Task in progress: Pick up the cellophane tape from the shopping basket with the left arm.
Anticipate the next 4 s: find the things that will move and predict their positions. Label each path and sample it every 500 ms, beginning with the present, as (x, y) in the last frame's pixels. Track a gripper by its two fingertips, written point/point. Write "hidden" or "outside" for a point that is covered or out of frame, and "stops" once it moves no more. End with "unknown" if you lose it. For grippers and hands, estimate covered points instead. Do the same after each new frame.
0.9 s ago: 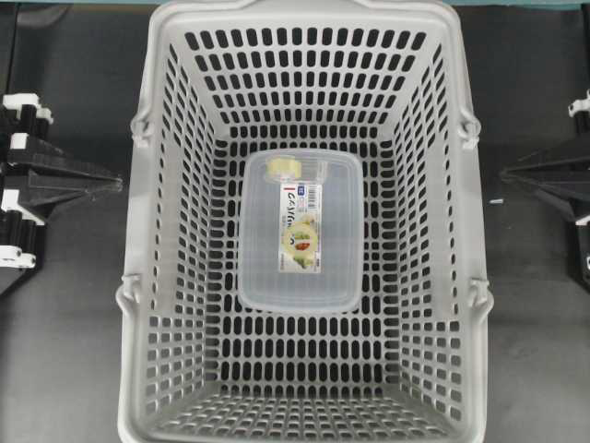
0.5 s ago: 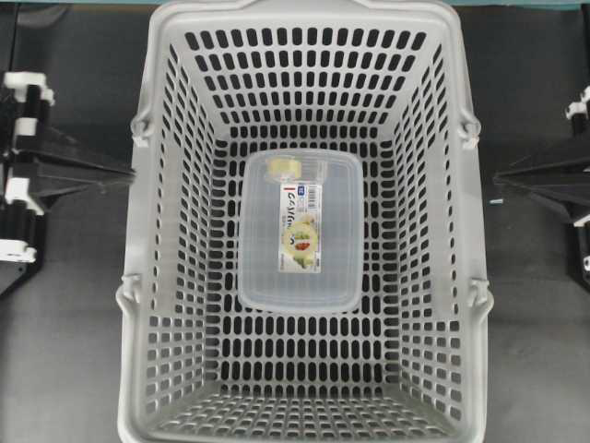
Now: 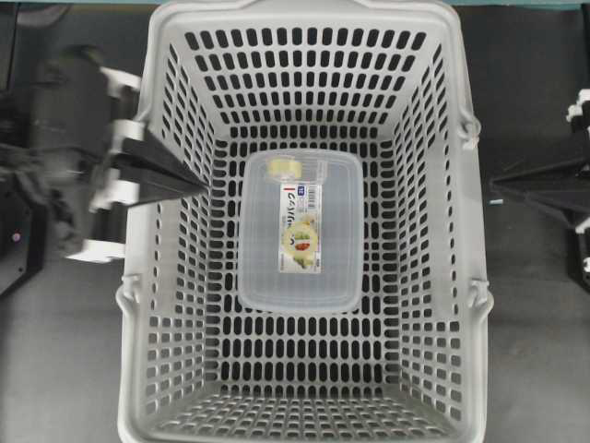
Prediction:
robot's left gripper: (205, 184)/(204, 191) (266, 196)/(265, 207) (304, 191)/(298, 259) (306, 204)/(301, 267) (304, 220)/(301, 257) (308, 209)/(303, 251) (306, 191)/(301, 238) (306, 185)/(302, 232) (306, 185)/(302, 232)
robot's right gripper: (511, 202)/(509, 179) (519, 228)/(512, 149) (519, 228)/(512, 149) (520, 228)/(513, 148) (520, 228)/(513, 148) (520, 228)/(513, 149) (520, 230)/(513, 151) stops

